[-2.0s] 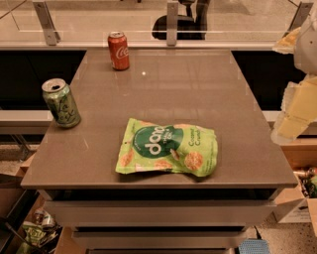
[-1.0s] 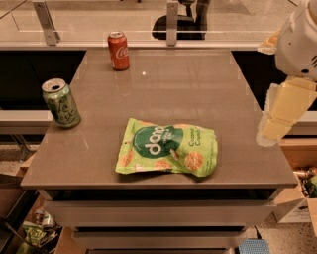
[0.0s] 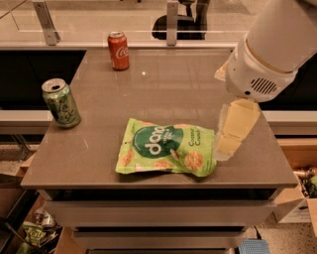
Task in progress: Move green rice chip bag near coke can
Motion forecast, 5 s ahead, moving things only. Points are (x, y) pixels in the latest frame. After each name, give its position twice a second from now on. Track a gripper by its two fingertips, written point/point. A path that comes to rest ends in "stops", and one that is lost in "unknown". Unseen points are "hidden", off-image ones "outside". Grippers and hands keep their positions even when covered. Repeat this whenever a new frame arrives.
green rice chip bag: (167, 148) (167, 148) (167, 148) (167, 148) (167, 148) (167, 148) (167, 147) (168, 146) (167, 145) (169, 138) (174, 125)
robot gripper: (221, 158)/(216, 76) (210, 164)/(207, 89) (200, 170)/(198, 102) (191, 177)/(192, 116) (190, 179)/(191, 124) (190, 176)/(192, 129) (191, 170)/(193, 138) (191, 166)/(193, 144) (190, 164)/(192, 146) (192, 151)/(193, 134) (196, 133)/(197, 118)

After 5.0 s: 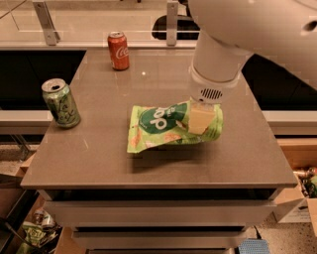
green rice chip bag: (174, 125) (179, 104) (180, 87) (178, 74) (175, 67) (174, 64) (176, 61) (180, 56) (179, 56) (175, 59) (171, 61)
robot gripper: (196, 133)/(197, 118) (200, 112)/(202, 97) (200, 94)/(201, 79) (198, 79)/(199, 66) (193, 71)/(195, 59) (190, 68)/(192, 56) (191, 65)/(192, 54) (195, 61)/(196, 51) (193, 61)/(194, 51) (188, 63)/(190, 53) (184, 64)/(186, 55)

